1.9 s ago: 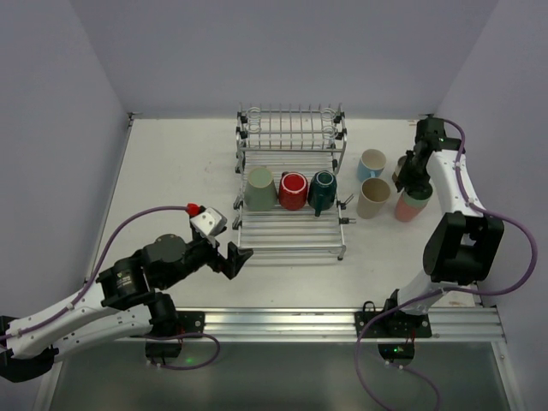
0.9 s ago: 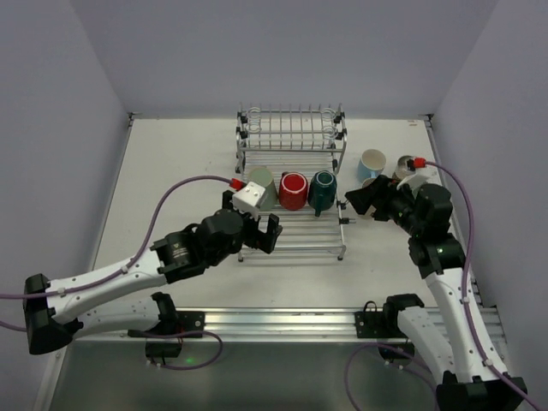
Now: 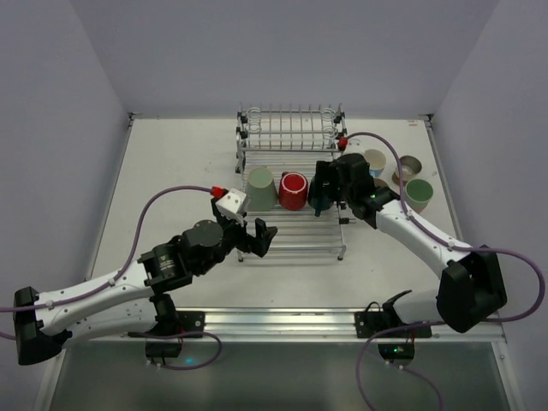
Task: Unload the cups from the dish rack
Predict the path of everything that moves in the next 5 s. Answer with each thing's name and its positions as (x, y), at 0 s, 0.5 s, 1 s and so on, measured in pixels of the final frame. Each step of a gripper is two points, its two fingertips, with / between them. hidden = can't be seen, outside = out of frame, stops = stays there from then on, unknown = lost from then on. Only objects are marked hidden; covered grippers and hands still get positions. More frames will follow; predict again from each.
dark teal mug: (322, 191) (322, 191) (321, 193) (318, 195) (308, 198) (299, 203) (288, 198) (275, 186) (209, 150) hidden (152, 182)
robot's left gripper: (247, 213)/(276, 228) (246, 216)/(274, 231) (247, 217)/(275, 233) (265, 219)/(290, 234) (276, 217)/(297, 224) (277, 208)/(295, 215) (285, 202)/(294, 208) (284, 197)/(286, 199) (226, 144)/(229, 145) (170, 123)/(173, 122) (156, 170)/(158, 169)
robot's right gripper: (316, 186)/(346, 186) (309, 182)/(338, 181) (314, 185)/(338, 184) (315, 185)/(337, 187) (311, 188)/(324, 191) (305, 195)/(310, 198) (302, 195)/(300, 198) (302, 199)/(298, 201) (306, 211)/(312, 209) (312, 218)/(323, 210) (307, 224)/(323, 217)

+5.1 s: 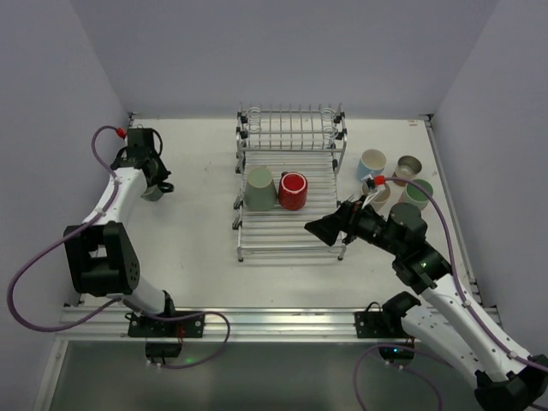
red mug: (293, 191) (293, 191) (293, 191) (293, 191) (293, 191) (293, 191) (294, 194) (298, 201) (297, 198) (289, 203) (280, 204)
robot's left gripper: (158, 179)/(161, 178) (161, 187)/(165, 185) (148, 179)/(171, 170) (161, 147)/(189, 138) (195, 180)/(219, 187) (208, 187)/(232, 199) (208, 187)/(232, 198) (225, 191)/(240, 203) (256, 211)/(264, 222) (274, 214)/(282, 221) (278, 211)/(279, 211)
robot's right gripper: (306, 224)/(322, 218) (305, 226)/(322, 219) (306, 221)/(328, 214) (298, 214)/(324, 206) (285, 201)/(312, 192) (280, 191)/(307, 182) (277, 188)/(303, 179) (288, 196)/(315, 191) (295, 186)/(313, 187) (290, 194)/(299, 197) (285, 195)/(287, 199)

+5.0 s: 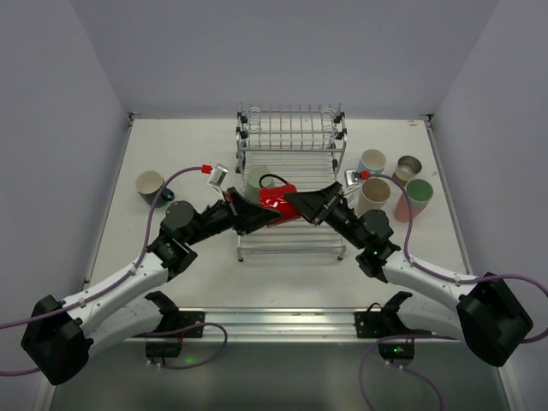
red mug: (280, 204) (257, 186) (200, 155) (195, 169) (197, 178) (195, 184) stops
robot's left gripper: (278, 211)/(279, 211) (262, 197)/(262, 197) (211, 164)/(212, 164) (204, 177)/(205, 177) (212, 182)/(213, 182) (206, 187)/(208, 187) (199, 183)/(215, 184) (194, 150)/(223, 150) (199, 191)/(224, 200) stops
robot's right gripper: (285, 195)/(286, 199) (286, 202)/(289, 204) (291, 212)/(299, 209) (297, 212)/(313, 206) (297, 219)/(315, 211) (293, 222)/(312, 214) (285, 223)/(306, 213) (267, 214)/(291, 202) (252, 187)/(281, 179) (244, 180)/(272, 173) (250, 180)/(271, 174)

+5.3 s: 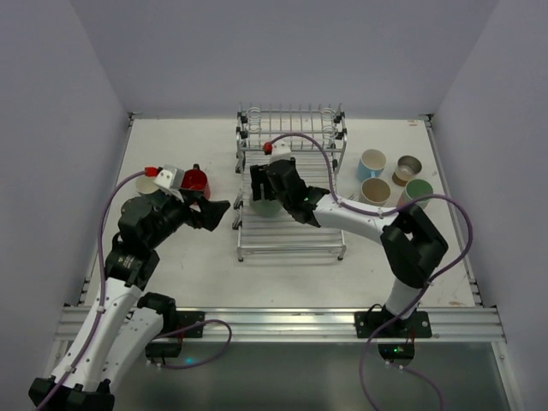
large pale green mug: (266, 195) (274, 204) (278, 209) (273, 206) (268, 203) (265, 193) (248, 182) (216, 190) (192, 204) (188, 214) (190, 219)
robot's left gripper: (204, 192)/(228, 203) (221, 199)/(240, 209) (238, 207)/(255, 215) (260, 217)/(272, 222) (272, 212)/(272, 212) (270, 205)/(271, 205) (255, 189)/(256, 189) (220, 198)/(223, 198) (204, 206)/(207, 206) (200, 220)/(203, 220) (201, 222)/(204, 222)
robot's right gripper: (254, 184)/(278, 178) (268, 193)/(291, 190) (282, 195)/(298, 198) (281, 190)/(291, 194) (280, 188)/(284, 194) (278, 192)/(281, 199) (279, 196)/(282, 201) (284, 199)/(289, 203) (284, 204)/(293, 207) (284, 209)/(296, 209) (285, 217)/(298, 213)

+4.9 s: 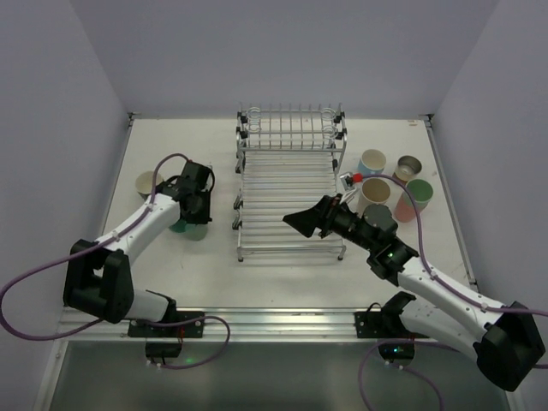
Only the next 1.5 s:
robot's left gripper: (201, 222)/(204, 222) (189, 214)/(213, 215) (170, 151)/(205, 153) (160, 168)/(194, 179)
robot's right gripper: (284, 217)/(297, 213) (287, 217)/(302, 211) (303, 206)/(320, 196) (369, 212)/(389, 198)

